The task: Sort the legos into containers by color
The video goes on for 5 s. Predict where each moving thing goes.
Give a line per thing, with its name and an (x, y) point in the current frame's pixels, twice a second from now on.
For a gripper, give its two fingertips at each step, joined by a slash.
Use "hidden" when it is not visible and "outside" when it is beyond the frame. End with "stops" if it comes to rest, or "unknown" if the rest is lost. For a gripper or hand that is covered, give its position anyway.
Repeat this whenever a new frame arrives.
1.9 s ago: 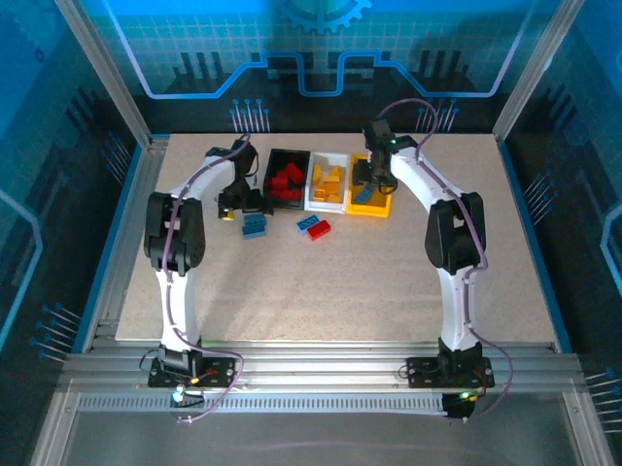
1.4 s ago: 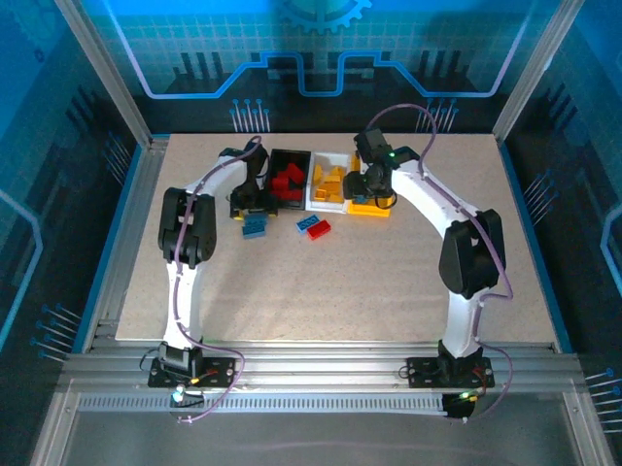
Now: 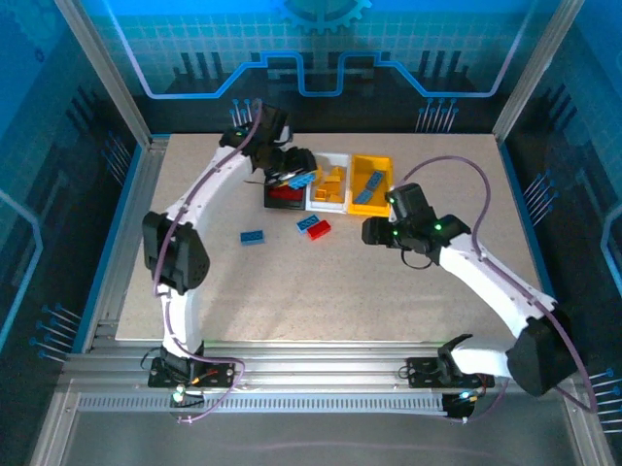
blue lego brick: (301, 180) (343, 176) (372, 189) (375, 196) (374, 200) hidden hidden hidden (374, 200) hidden (374, 200)
robot's left gripper: (293, 179)/(311, 171) (343, 173)/(359, 164) (362, 178)/(378, 165) (360, 177)/(380, 161) (306, 177)/(334, 161) (245, 269)/(274, 255) (237, 272)/(266, 256) (236, 274)/(265, 258) (235, 278)/(264, 260) stops
robot's right gripper: (368, 231)/(390, 233) (383, 248)/(405, 252) (389, 251)/(411, 256) (389, 255)/(411, 259) (372, 245)/(395, 244) (317, 227)/(337, 220) (313, 237)/(336, 226) (310, 238)/(335, 225) (311, 238)/(332, 227) (321, 239)/(337, 230) (302, 198)/(319, 195)

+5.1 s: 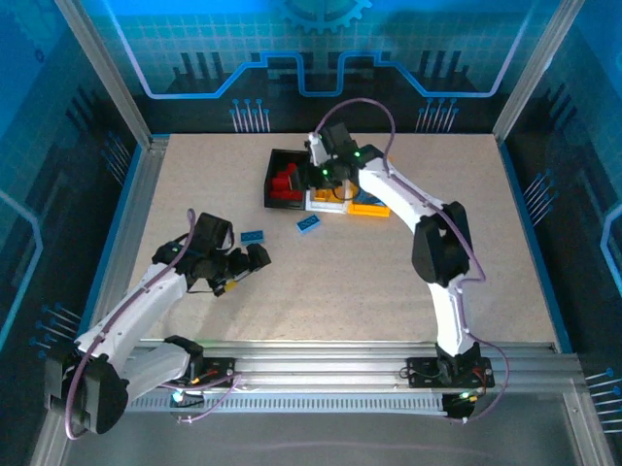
blue lego brick: (252, 237) (252, 237) (252, 237) (252, 237) (252, 237) (253, 236) (267, 224) (324, 178) (358, 168) (371, 169) (373, 188)
robot's left gripper: (237, 282)/(265, 264) (226, 282)/(255, 263) (224, 270)/(256, 252) (231, 245)/(263, 237) (234, 236)/(264, 231) (238, 238)/(259, 235) (253, 228)/(271, 221) (322, 177)/(336, 165) (354, 167)/(365, 153) (364, 168)/(374, 153) (362, 173)/(376, 150)
robot's right gripper: (294, 185)/(311, 183) (286, 172)/(303, 173) (285, 170)/(307, 173) (311, 183)/(334, 183) (334, 221)/(359, 220) (334, 215)/(359, 215) (340, 221)/(365, 220) (366, 238)/(391, 240) (395, 282)/(418, 286) (404, 292)/(427, 298) (403, 292)/(427, 299)

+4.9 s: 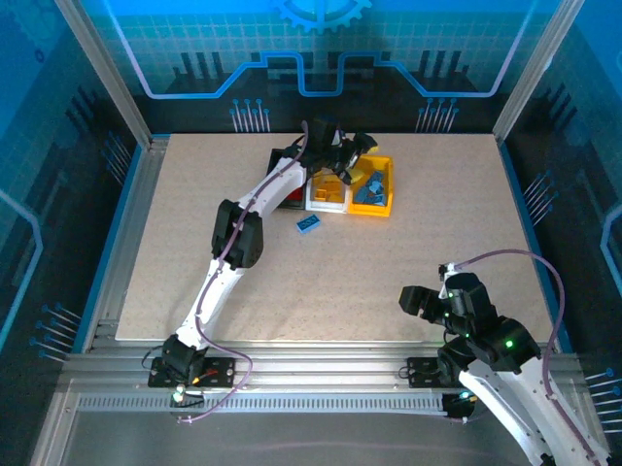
blue lego brick: (308, 224) (308, 224) (308, 224) hidden (308, 224) (308, 224) (304, 231) (299, 254) (323, 246) (346, 212) (369, 179)
robot's left gripper: (362, 172)/(376, 150) (357, 176)/(375, 154) (299, 192)/(331, 192) (288, 218)/(312, 231) (294, 222)/(315, 236) (300, 222)/(315, 231) (302, 225)/(310, 229) (294, 261)/(302, 261) (330, 238)/(338, 235) (362, 196)/(369, 192) (381, 170)/(388, 165)
robot's right gripper: (404, 293)/(427, 299) (398, 289)/(422, 294) (377, 269)/(402, 270) (371, 248)/(395, 249) (374, 249)/(398, 250) (372, 246)/(396, 247) (370, 245)/(396, 246) (364, 245)/(390, 248) (367, 256)/(393, 259) (381, 268)/(406, 271) (388, 280)/(414, 284)

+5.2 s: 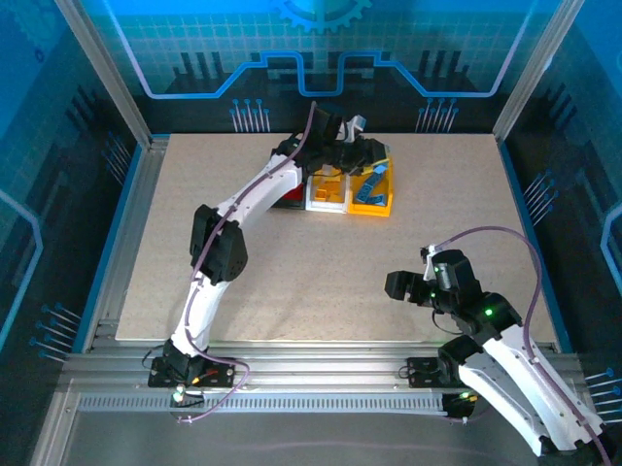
blue lego brick: (378, 165) (379, 173) (379, 182) (380, 190) stops
robot's left gripper: (380, 164)/(386, 158) (372, 171)/(379, 165) (368, 174)/(378, 162) (364, 174)/(377, 158) (340, 172)/(362, 165) (251, 205)/(286, 205) (194, 231)/(232, 230) (177, 232)/(217, 229) (178, 229)/(216, 225) (191, 226)/(225, 223) (198, 218)/(231, 217)
robot's right gripper: (389, 280)/(414, 284) (388, 282)/(413, 286) (388, 283)/(413, 287) (387, 284)/(412, 288) (385, 277)/(411, 281) (380, 226)/(407, 228) (404, 198)/(436, 198) (398, 222)/(427, 218) (396, 221)/(426, 215) (395, 216)/(426, 210) (395, 216)/(426, 210)

